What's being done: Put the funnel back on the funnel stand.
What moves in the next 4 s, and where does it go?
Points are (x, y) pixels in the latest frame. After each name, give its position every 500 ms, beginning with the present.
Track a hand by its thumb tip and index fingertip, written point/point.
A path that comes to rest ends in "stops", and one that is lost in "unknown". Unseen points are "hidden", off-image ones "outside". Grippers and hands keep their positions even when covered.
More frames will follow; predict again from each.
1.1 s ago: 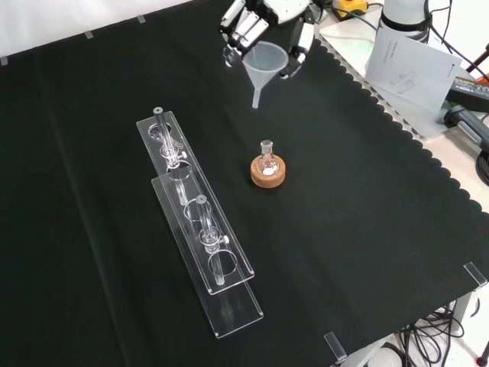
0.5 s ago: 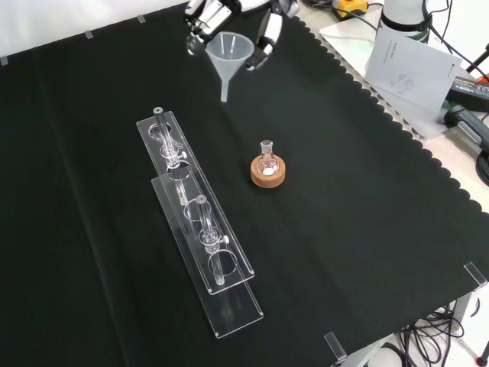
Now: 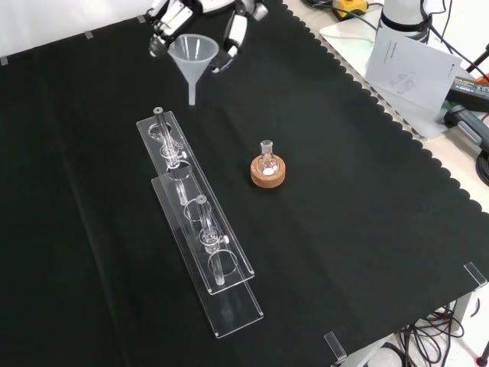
translucent plastic funnel: (193, 60) (174, 72) (165, 81) (159, 89) (154, 98) (155, 109) (156, 119) stops
five-fingered robot hand: (214, 70)/(157, 54) (195, 82)/(138, 68) (187, 91)/(130, 80) (181, 100)/(124, 90) (175, 109)/(119, 101) (183, 112)/(120, 104) (191, 116)/(120, 108) (206, 108)/(134, 97) (226, 82)/(159, 65)

